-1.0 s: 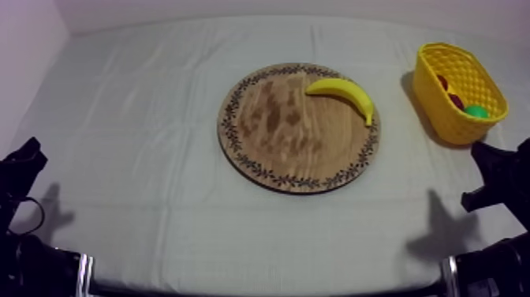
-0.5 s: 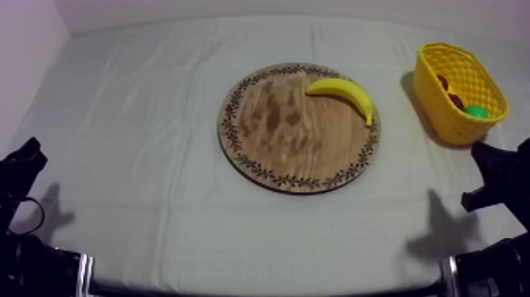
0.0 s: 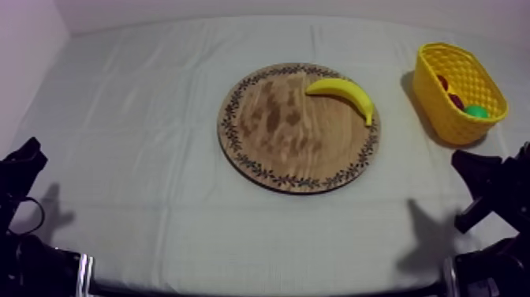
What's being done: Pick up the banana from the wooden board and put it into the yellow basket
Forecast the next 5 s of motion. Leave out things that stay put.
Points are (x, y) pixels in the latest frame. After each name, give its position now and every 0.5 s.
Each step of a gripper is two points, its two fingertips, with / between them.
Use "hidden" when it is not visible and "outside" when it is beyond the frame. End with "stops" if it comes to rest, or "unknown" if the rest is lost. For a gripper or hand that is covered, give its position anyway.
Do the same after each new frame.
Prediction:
yellow banana: (347, 90) (347, 90) (347, 90) (347, 90) (347, 90) (347, 90) (347, 90) (347, 90) (347, 90) (348, 79) (349, 49)
robot's right gripper: (458, 154)/(458, 153) (450, 158)/(451, 158) (457, 108)/(457, 108) (425, 18)/(425, 17) (387, 13)/(387, 13) (373, 21)/(382, 11) (351, 43)/(385, 14) (338, 82)/(369, 53) (334, 101)/(363, 72) (335, 100)/(353, 80) (339, 98)/(349, 86)

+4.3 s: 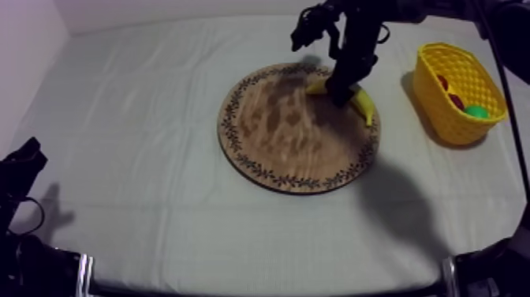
yellow banana: (347, 90) (349, 61) (351, 31) (361, 8) (408, 10) (464, 22) (487, 38) (470, 70) (459, 88) stops
robot's right gripper: (332, 102)/(357, 76) (338, 100)/(349, 88) (337, 70)/(348, 57) outside (387, 0)/outside (461, 22)/(477, 18) (483, 38)/(498, 35) (460, 70)/(476, 67) (446, 72)/(482, 66) (468, 57)/(507, 54) (505, 73)/(526, 74)

